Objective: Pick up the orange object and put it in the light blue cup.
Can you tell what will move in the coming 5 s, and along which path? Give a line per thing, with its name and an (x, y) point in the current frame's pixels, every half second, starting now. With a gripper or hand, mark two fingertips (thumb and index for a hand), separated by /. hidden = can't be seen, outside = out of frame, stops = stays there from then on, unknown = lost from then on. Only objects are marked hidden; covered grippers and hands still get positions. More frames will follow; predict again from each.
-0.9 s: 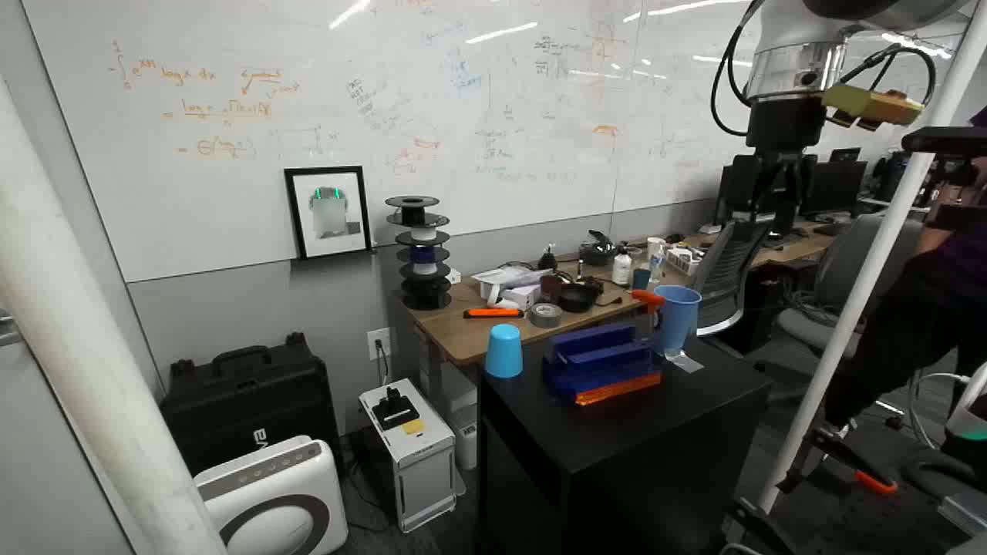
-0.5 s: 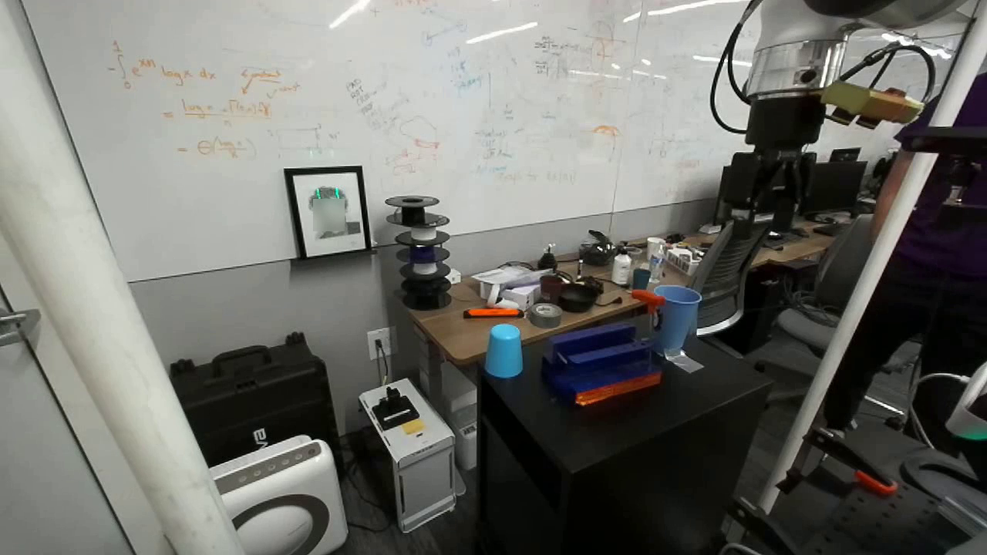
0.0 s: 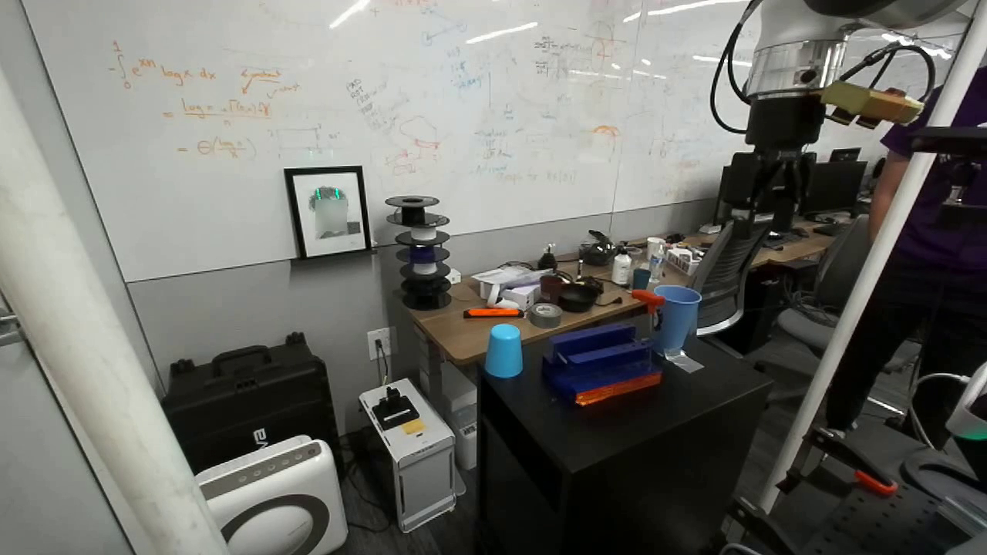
orange T-handle hex key: (646, 310) (646, 310) (646, 310) (646, 310) (646, 310) (647, 308) (654, 302) (661, 289) (682, 249) (702, 238) (690, 280)
human hand on the left: outside (950, 173)/(947, 159) (949, 174)/(947, 160) outside outside outside outside outside outside outside (936, 105)/(959, 96)
gripper: (779, 231)/(742, 239) (779, 231)/(742, 239) (751, 241)/(712, 248) (709, 270)/(671, 277) (693, 302)/(655, 309) (672, 317)/(645, 321) (653, 318)/(648, 319) (651, 291)/(648, 292) (670, 246)/(666, 246) (700, 231)/(696, 231) (682, 281)/(677, 282)

